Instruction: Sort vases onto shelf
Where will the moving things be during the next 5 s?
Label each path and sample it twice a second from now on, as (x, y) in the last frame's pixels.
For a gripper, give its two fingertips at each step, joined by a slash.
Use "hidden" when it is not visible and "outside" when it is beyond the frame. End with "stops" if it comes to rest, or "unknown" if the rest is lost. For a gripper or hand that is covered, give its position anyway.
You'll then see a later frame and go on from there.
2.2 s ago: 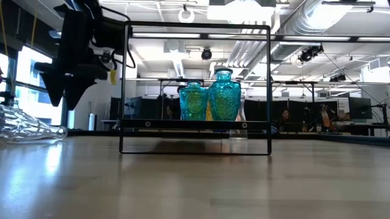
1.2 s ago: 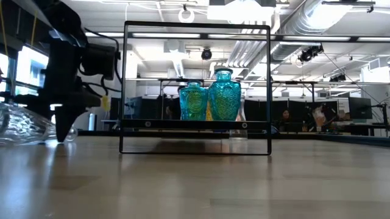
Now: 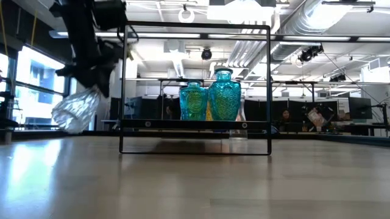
clear textured glass vase: (79, 108) (105, 106) (131, 103) (157, 100) (165, 101) (171, 102) (169, 102) (168, 102) (169, 101) (172, 101) (172, 101)
robot's left gripper: (100, 100)/(106, 99) (124, 71)/(130, 69) (149, 69)/(154, 68) (163, 83)/(168, 82) (170, 85)/(174, 84) (174, 87)/(178, 86) (173, 87)/(177, 86) (173, 87)/(179, 86) (174, 84)/(182, 81) (176, 82)/(183, 79) (171, 60)/(178, 56)

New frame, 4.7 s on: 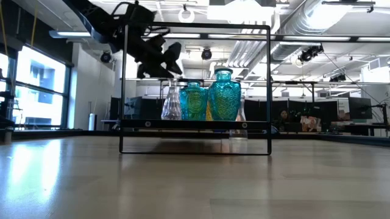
robot's left gripper: (175, 76)/(183, 73) (167, 43)/(173, 37) outside outside outside outside outside outside stops

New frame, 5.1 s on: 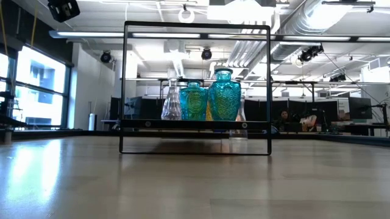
yellow ribbed glass vase: hidden hidden hidden hidden hidden hidden (354, 58) (301, 55) (261, 53) (239, 56) (221, 66)
robot's left gripper: outside outside outside outside outside outside outside outside outside (96, 4)/outside (100, 9)/outside
robot's right gripper: outside outside outside outside outside outside (351, 58)/(361, 57) (294, 49)/(304, 52) (254, 48)/(264, 58) (237, 47)/(246, 61) (220, 58)/(227, 70)

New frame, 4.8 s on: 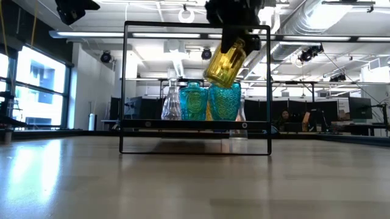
yellow ribbed glass vase: (226, 63) (214, 71) (209, 82) (215, 86) (215, 86) (213, 87) (211, 87) (217, 96) stops
robot's left gripper: (99, 8)/outside (101, 11)/outside (103, 13)/outside (104, 13)/outside (104, 13)/outside (104, 13)/outside (104, 13)/outside (104, 13)/outside (104, 13)/outside (104, 13)/outside (111, 28)/(108, 15)
robot's right gripper: (224, 55)/(232, 67) (208, 64)/(213, 75) (209, 74)/(213, 85) (216, 79)/(219, 88) (216, 80)/(219, 89) (215, 79)/(218, 89) (212, 80)/(215, 90) (215, 90)/(217, 98) (199, 69)/(204, 80) (203, 38)/(210, 49) (215, 41)/(215, 41)

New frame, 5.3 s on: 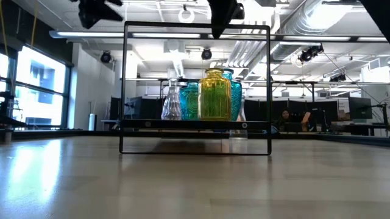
yellow ribbed glass vase: (214, 96) (214, 96) (210, 96) (199, 95) (190, 95) (174, 95) (165, 96) stops
robot's left gripper: (123, 20)/(122, 7) outside outside outside outside outside outside outside outside (145, 0)/(145, 0) (156, 20)/(156, 20)
robot's right gripper: (216, 38)/(216, 38) (245, 74)/(245, 74) (222, 80)/(222, 80) (229, 81)/(229, 81) (200, 77)/(200, 77) (184, 72)/(184, 72) (171, 68)/(171, 68) (184, 43)/(184, 43) (199, 9)/(199, 9) (207, 9)/(207, 9) (210, 16)/(210, 16)

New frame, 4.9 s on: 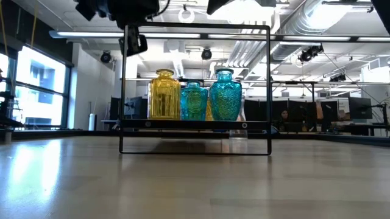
robot's left gripper: (154, 13)/(154, 13) (163, 26)/(163, 26) (171, 40)/(171, 40) (159, 54)/(159, 54) (164, 53)/(164, 53) (165, 65)/(165, 65) (166, 74)/(166, 74) (169, 85)/(169, 85) (170, 89)/(170, 89) (168, 93)/(168, 93) (169, 94)/(169, 94)
robot's right gripper: (209, 15)/(209, 15) (210, 12)/(210, 12) (211, 8)/(211, 8) (211, 8)/(211, 8) (211, 8)/(211, 8) (211, 8)/(211, 8) (212, 3)/(212, 3) outside stops

